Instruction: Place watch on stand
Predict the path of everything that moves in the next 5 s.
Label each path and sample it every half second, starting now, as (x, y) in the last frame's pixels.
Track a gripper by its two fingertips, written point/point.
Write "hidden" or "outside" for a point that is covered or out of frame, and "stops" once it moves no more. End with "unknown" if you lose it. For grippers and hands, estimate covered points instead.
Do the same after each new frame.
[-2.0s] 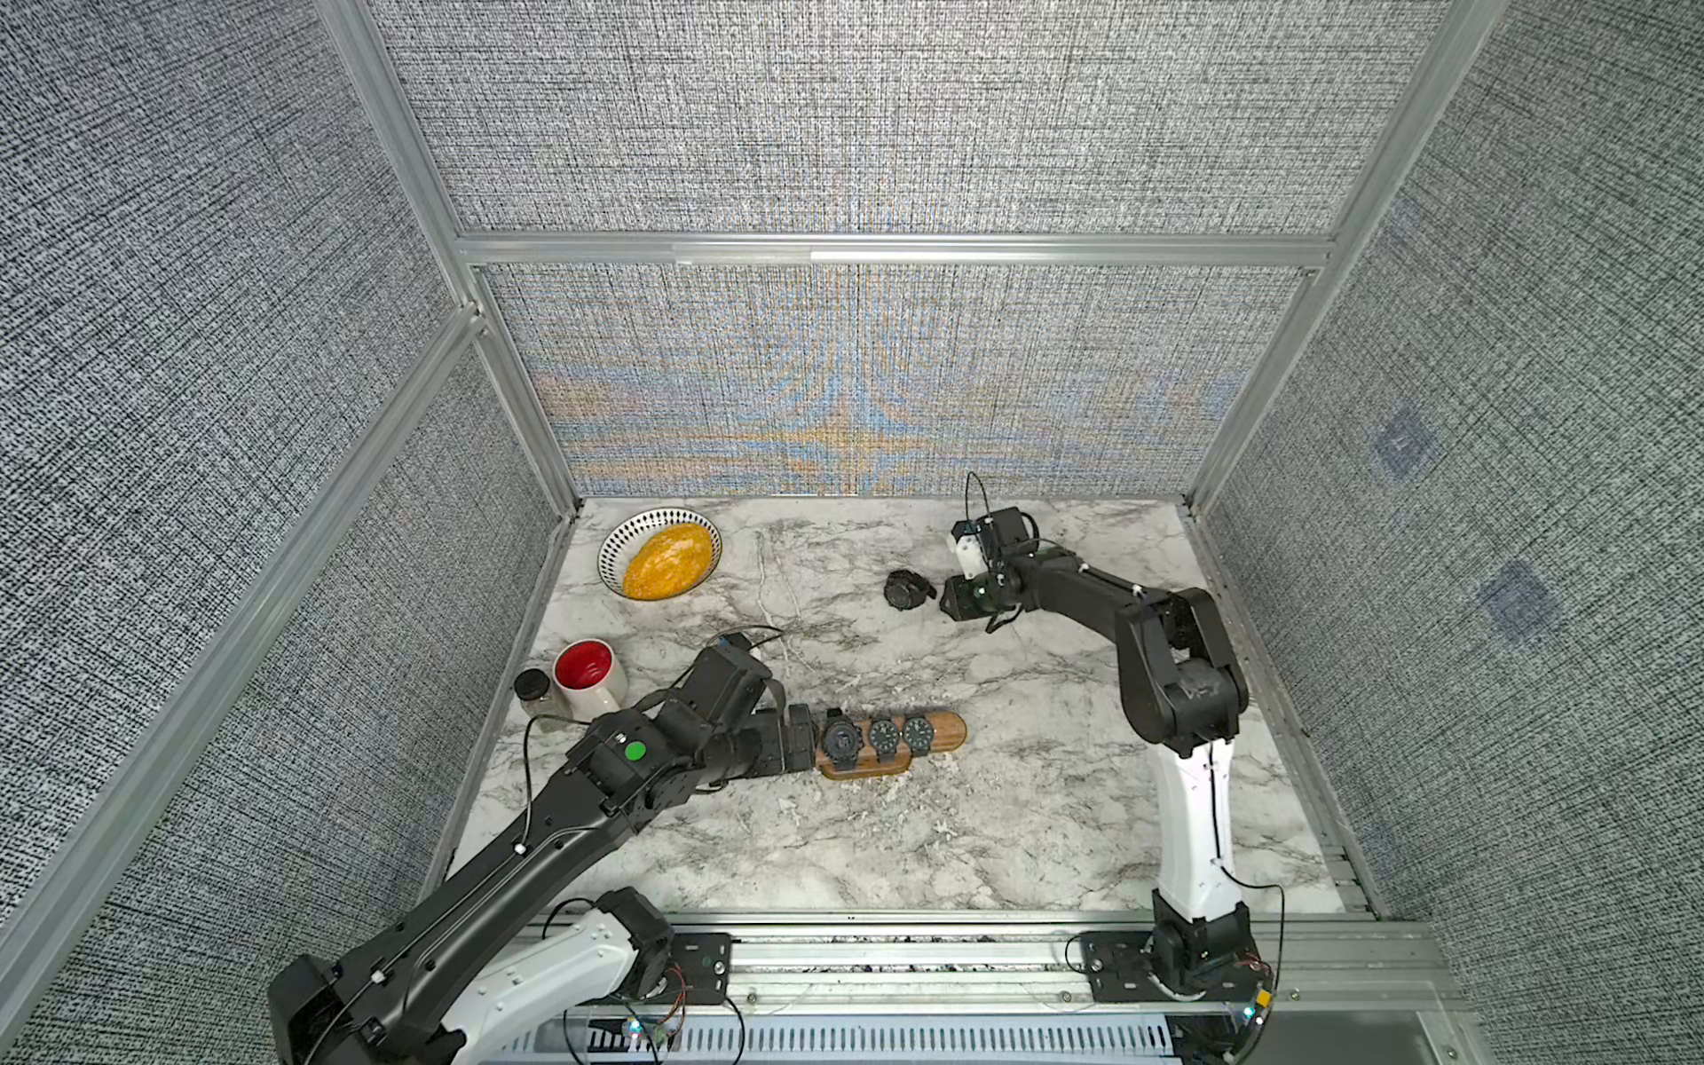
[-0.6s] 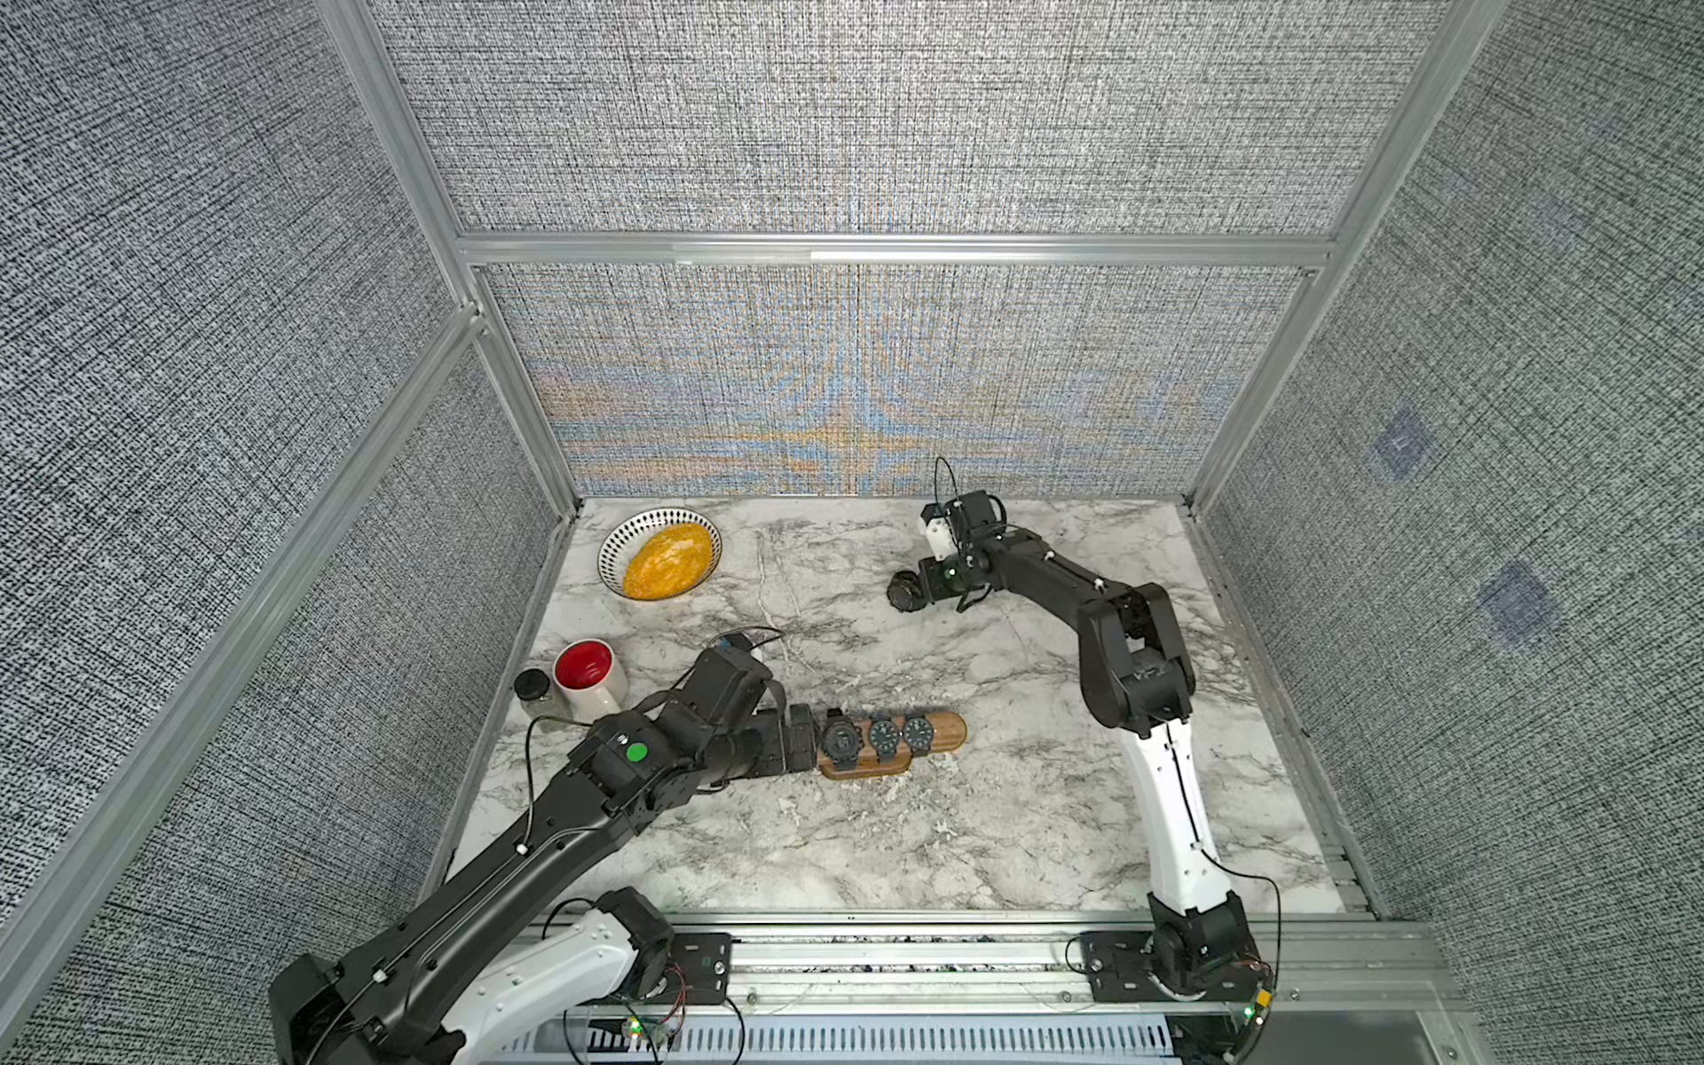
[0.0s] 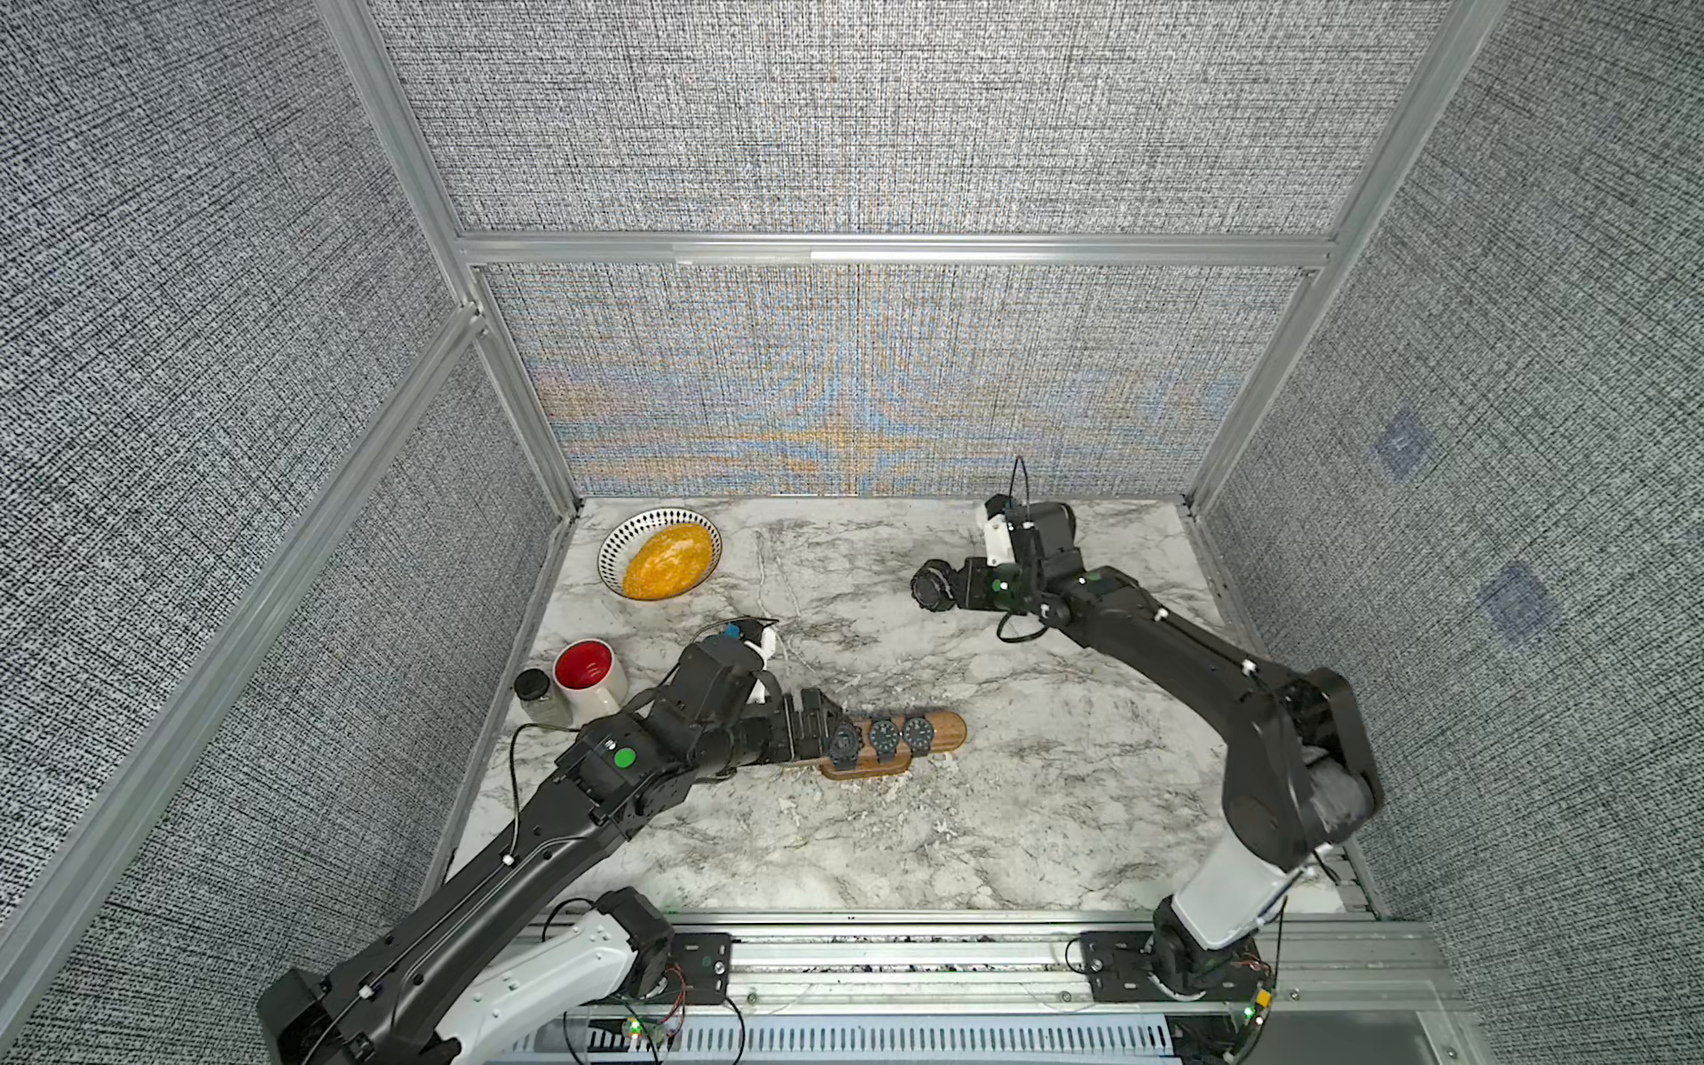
black wristwatch: (934, 586) (929, 636) (903, 655) (887, 662) (875, 665) (875, 667) (873, 669) (866, 670) (863, 673) (853, 681) (838, 693)
robot's left gripper: (774, 723)/(841, 715) (833, 716)/(888, 700) (850, 696)/(900, 684) (851, 693)/(906, 681) (855, 692)/(899, 682) (852, 691)/(891, 682) (850, 692)/(874, 686) (827, 699)/(884, 685) (838, 695)/(883, 682) stops
robot's right gripper: (951, 581)/(954, 581) (949, 635)/(953, 636) (924, 657)/(928, 659) (907, 662)/(910, 663) (893, 667)/(897, 668) (889, 671)/(893, 671) (884, 676)/(888, 677) stops

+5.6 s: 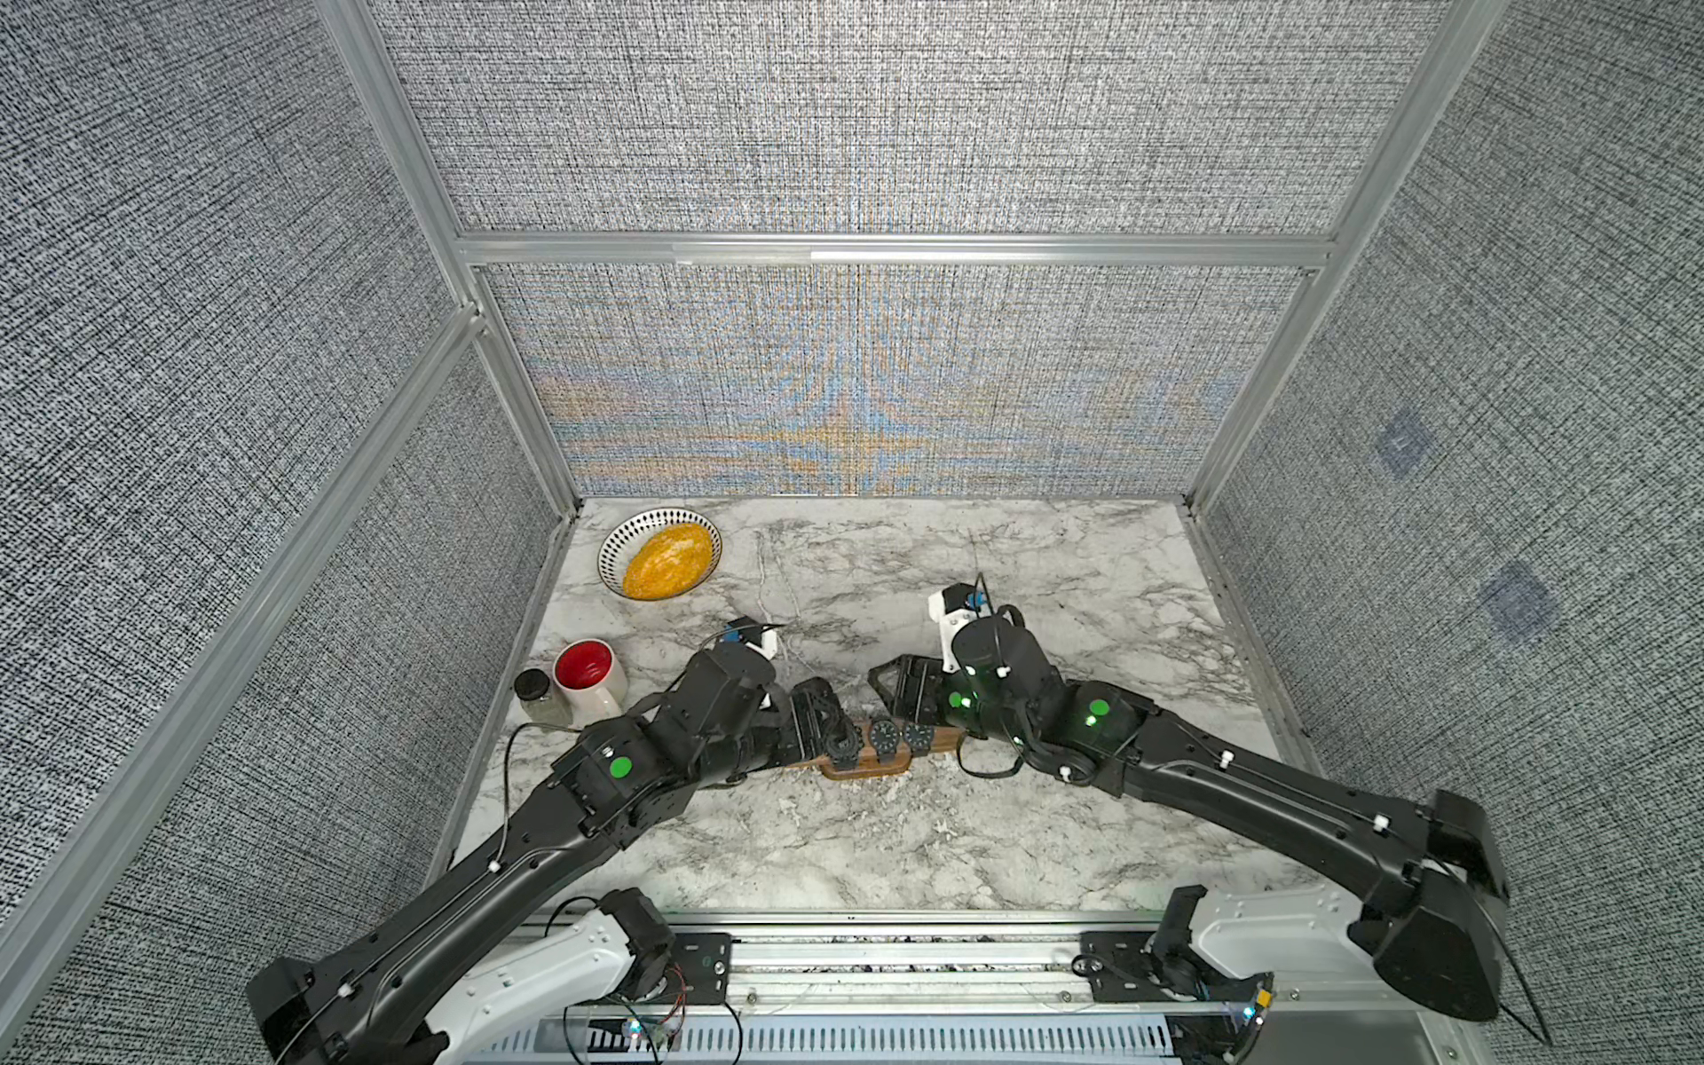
black wristwatch: (820, 708) (762, 777) hidden hidden hidden hidden (793, 745) stops
robot's left gripper: (796, 723)/(834, 714) (730, 791)/(773, 785) (732, 783)/(775, 779) (725, 764)/(768, 762) (739, 753)/(780, 751) (749, 752)/(789, 751) (763, 749)/(802, 748) (771, 749)/(810, 747) (770, 747)/(823, 744) (774, 742)/(825, 737) (785, 740)/(830, 733)
robot's right gripper: (872, 673)/(910, 678) (925, 672)/(964, 679) (943, 689)/(983, 695) (950, 694)/(990, 701) (951, 697)/(992, 704) (948, 700)/(989, 705) stops

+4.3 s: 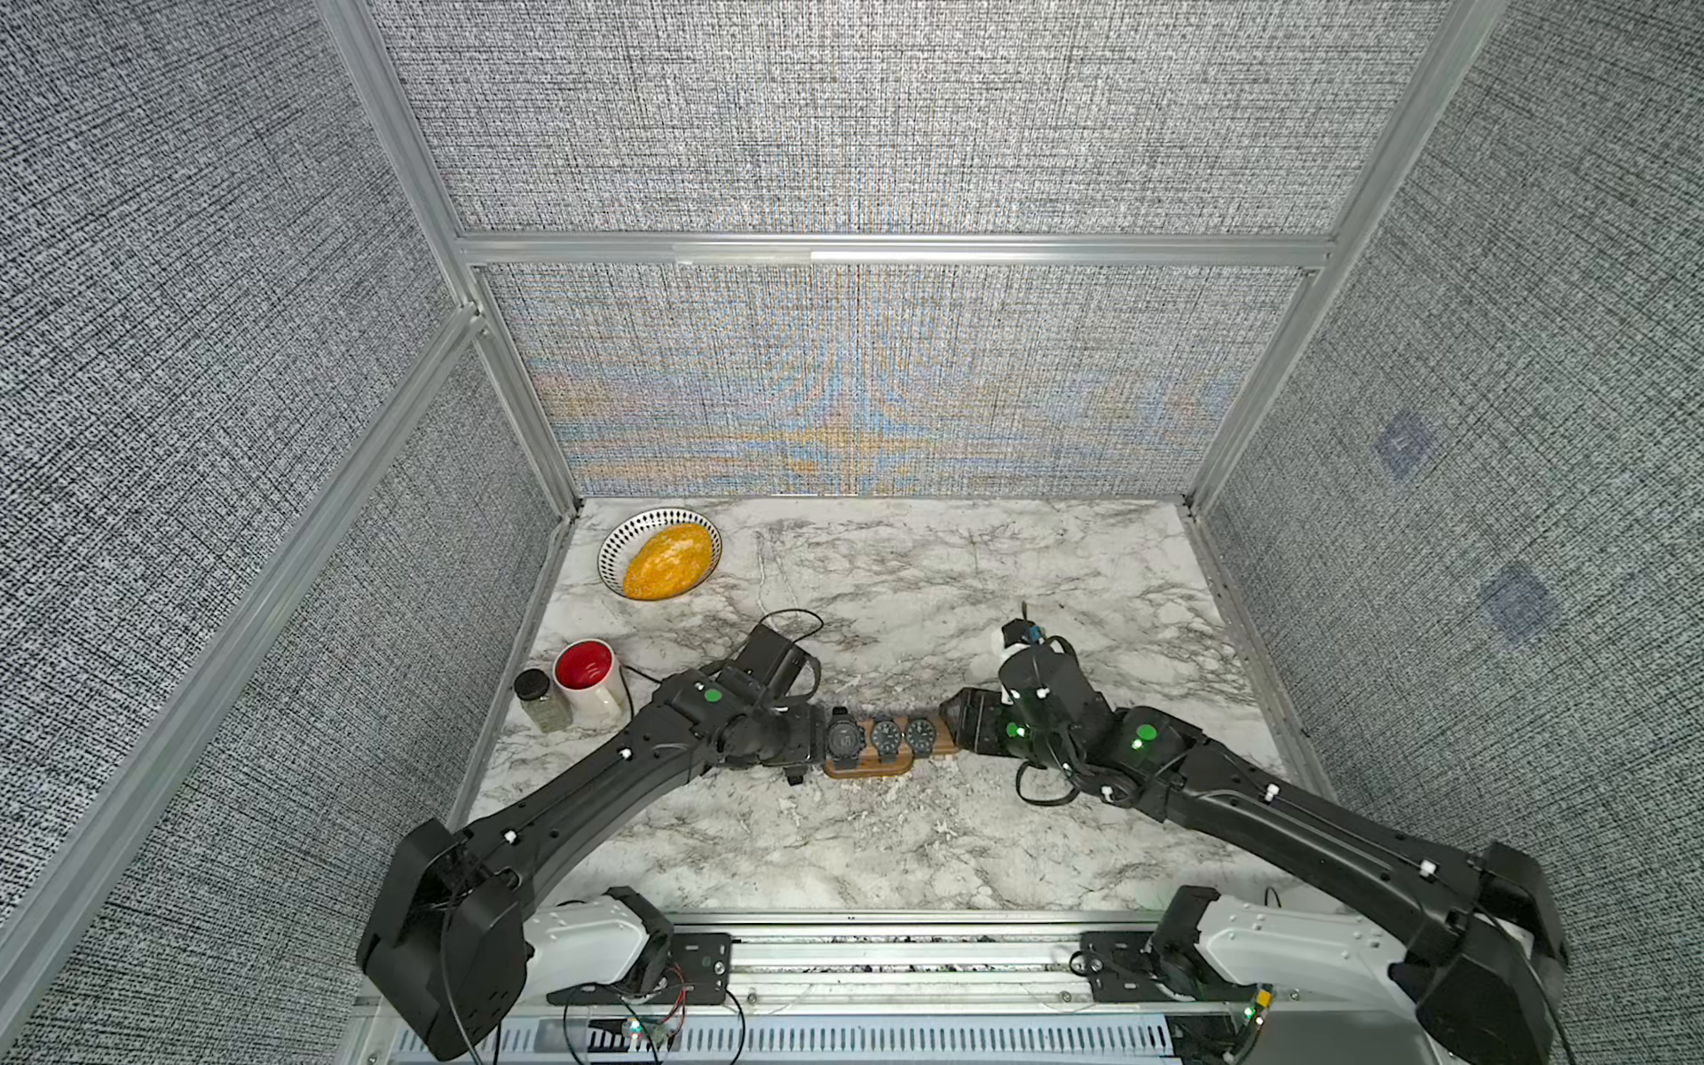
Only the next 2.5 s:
robot's left gripper: (771, 747)/(825, 742) (780, 742)/(827, 736) (770, 724)/(835, 714) (660, 674)/(739, 668) (584, 662)/(657, 637) (589, 669)/(656, 647)
robot's right gripper: (941, 709)/(981, 714) (941, 710)/(982, 715) (952, 706)/(993, 711) (1062, 658)/(1135, 668) (1125, 657)/(1198, 673) (1099, 685)/(1167, 692)

